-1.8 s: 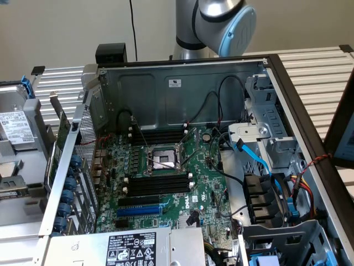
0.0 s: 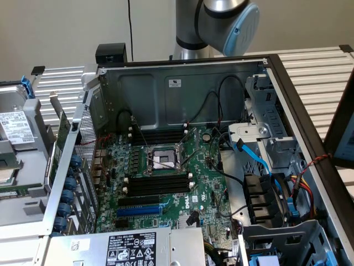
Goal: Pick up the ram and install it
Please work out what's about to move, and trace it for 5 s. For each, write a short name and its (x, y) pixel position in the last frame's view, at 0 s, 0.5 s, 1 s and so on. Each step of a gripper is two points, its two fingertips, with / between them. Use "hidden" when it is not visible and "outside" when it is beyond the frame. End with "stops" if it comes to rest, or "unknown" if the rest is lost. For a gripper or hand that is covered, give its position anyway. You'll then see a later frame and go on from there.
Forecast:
green RAM stick: (0, 162) (1, 155) (2, 147) (3, 140) (4, 133) (14, 130) (27, 129) (39, 128) (52, 127) (66, 126) (81, 126)
black robot gripper: outside outside outside outside (6, 132)/(8, 128) (17, 131)/(19, 127) (32, 130)/(34, 125) (46, 128)/(48, 124) (61, 127)/(62, 122) (76, 126)/(77, 122) (91, 126)/(92, 121)

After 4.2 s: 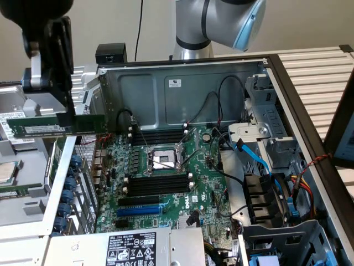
green RAM stick: (57, 126) (72, 126) (87, 126) (102, 125) (117, 125) (127, 124) (135, 123) (142, 122) (146, 117) (146, 110) (147, 108)
black robot gripper: (66, 126)/(68, 122) (82, 126)/(83, 122) (97, 126)/(98, 121) (112, 125)/(113, 121) (128, 125)/(128, 120) (138, 124)/(138, 120) (146, 123)/(146, 119) (153, 122)/(153, 118) (156, 118)/(156, 113) (156, 111)/(156, 107) (156, 108)/(156, 104)

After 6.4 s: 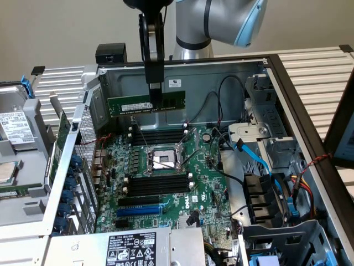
green RAM stick: (147, 104) (147, 105) (148, 107) (150, 110) (153, 112) (153, 114) (153, 115) (153, 117) (154, 121) (154, 124) (154, 128)
black robot gripper: (156, 105)/(156, 101) (156, 105)/(156, 101) (157, 107)/(157, 103) (159, 111)/(159, 107) (161, 113)/(161, 109) (161, 114)/(161, 111) (161, 115)/(161, 111) (162, 117)/(162, 113) (162, 120)/(162, 116) (162, 124)/(162, 120) (162, 128)/(162, 124)

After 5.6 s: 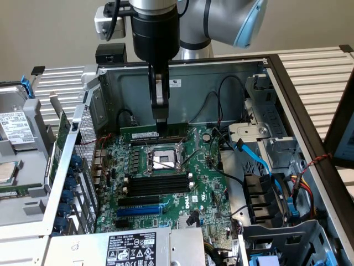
green RAM stick: (154, 133) (154, 136) (155, 141) (156, 148) (158, 159) (159, 163) (159, 165) (159, 167) stops
black robot gripper: (162, 132)/(162, 129) (163, 136)/(162, 132) (163, 141)/(162, 137) (164, 148)/(163, 145) (165, 159)/(165, 155) (165, 163)/(165, 159) (165, 165)/(165, 162) (165, 167)/(165, 163) stops

